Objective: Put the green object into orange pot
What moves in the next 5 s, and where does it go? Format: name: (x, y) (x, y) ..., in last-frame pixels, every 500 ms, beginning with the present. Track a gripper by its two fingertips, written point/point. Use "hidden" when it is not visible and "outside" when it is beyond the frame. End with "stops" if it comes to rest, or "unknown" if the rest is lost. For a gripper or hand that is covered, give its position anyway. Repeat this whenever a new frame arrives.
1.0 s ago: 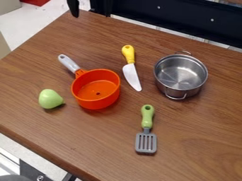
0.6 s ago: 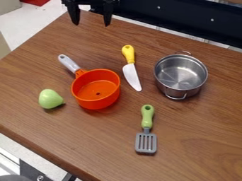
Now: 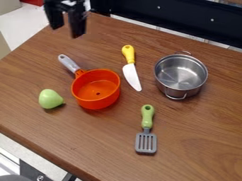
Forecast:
green toy pear: (51, 99) (51, 99) (51, 99) (51, 99) (51, 99) (51, 99) (51, 86) (52, 69) (61, 62) (82, 69) (85, 77)
black robot gripper: (57, 28)/(78, 37) (54, 34)/(54, 47) (38, 62)/(20, 84) (51, 74)/(30, 95) (57, 85)/(37, 106) (60, 93)/(41, 114) (57, 84)/(43, 102) (55, 71)/(45, 84) (62, 65)/(56, 77) (83, 71)/(79, 83) (89, 71)/(85, 84)

